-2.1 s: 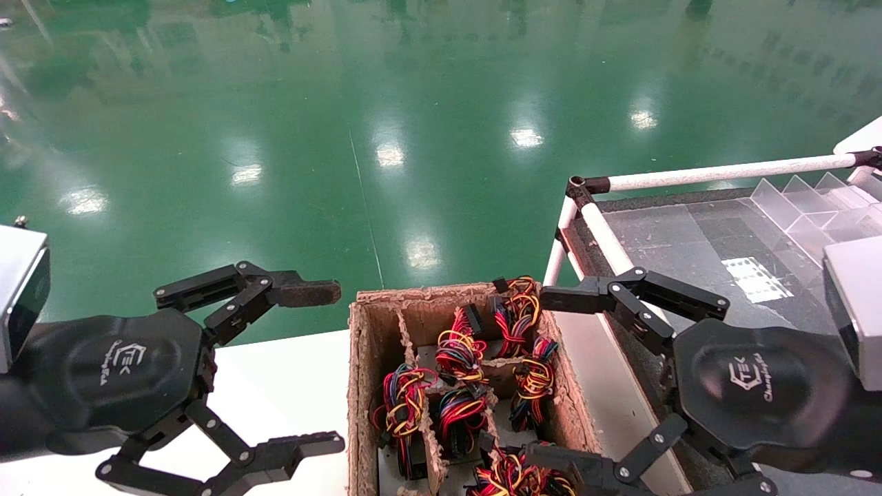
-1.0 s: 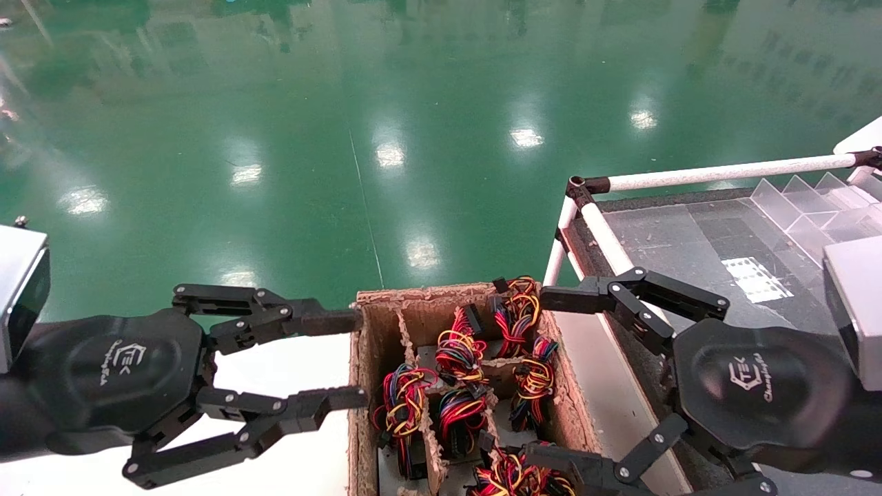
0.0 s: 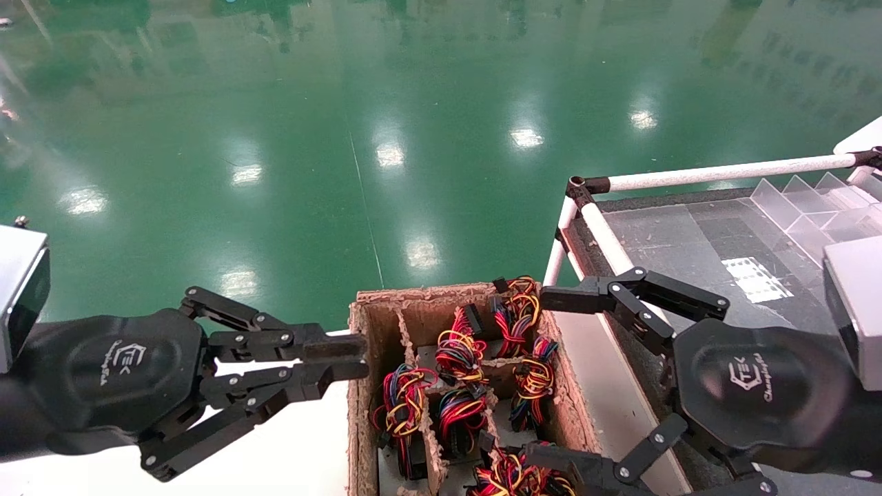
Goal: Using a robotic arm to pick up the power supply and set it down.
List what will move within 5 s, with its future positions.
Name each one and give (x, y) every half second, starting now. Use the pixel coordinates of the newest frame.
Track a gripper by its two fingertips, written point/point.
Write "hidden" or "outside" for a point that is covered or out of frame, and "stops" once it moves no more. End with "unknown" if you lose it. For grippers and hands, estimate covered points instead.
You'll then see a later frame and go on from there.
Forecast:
grey power supply with coloured cables: (528, 406) (528, 406) (528, 406) (528, 406) (528, 406) (528, 406) (526, 406) (525, 406) (523, 396) (522, 341) (523, 262)
robot's left gripper: (367, 364)/(366, 351) (364, 381)/(364, 336) (352, 416)/(354, 310) (338, 441)/(342, 294) stops
robot's right gripper: (532, 452)/(539, 327) (532, 452)/(539, 327) (545, 428)/(555, 322) (554, 410)/(564, 333) (547, 391)/(551, 326) (541, 396)/(540, 337) (539, 395)/(537, 353) (535, 385)/(534, 366) (531, 366)/(530, 351) (524, 319)/(524, 305) (548, 193)/(551, 176)

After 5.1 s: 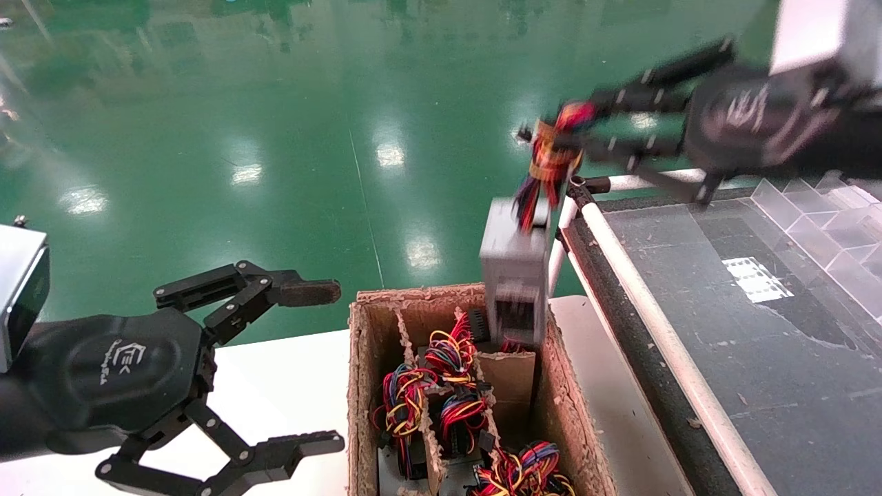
grey power supply with coloured cables: (524, 247) (639, 152) (712, 191) (686, 197) (657, 192) (627, 187) (632, 189) (637, 190) (641, 192) (644, 194) (648, 194)
robot's right gripper: (562, 160)/(565, 143) (678, 59)/(686, 44) (736, 92)/(745, 82) (705, 114)/(713, 106) (666, 110)/(674, 103) (635, 112)/(642, 105) (632, 108)/(639, 102) (669, 121)/(677, 116) (682, 133)/(690, 128) (686, 134)/(698, 126) (683, 122)/(709, 104)

